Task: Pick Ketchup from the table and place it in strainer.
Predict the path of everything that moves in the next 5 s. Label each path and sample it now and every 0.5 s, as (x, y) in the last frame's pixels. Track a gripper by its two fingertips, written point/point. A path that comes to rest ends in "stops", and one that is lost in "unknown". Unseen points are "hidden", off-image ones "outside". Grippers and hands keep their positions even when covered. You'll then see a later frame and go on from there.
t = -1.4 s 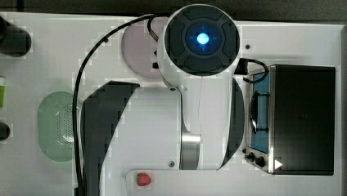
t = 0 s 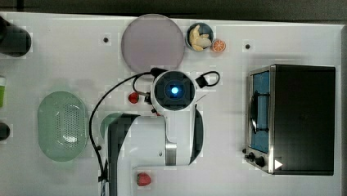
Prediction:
red ketchup bottle: (161, 104) (161, 104) (161, 104) (162, 103) (164, 102) (162, 93) (140, 95) (95, 109) (67, 116) stops
gripper: (183, 109)/(156, 103) (176, 108)/(152, 111) (174, 111)/(152, 115) (170, 116)/(156, 119) (172, 112)/(157, 115) (173, 105)/(155, 108) (151, 106)/(132, 109) (97, 125)/(78, 127) (63, 129)/(44, 129) (68, 132)/(50, 130) (72, 126)/(44, 122)

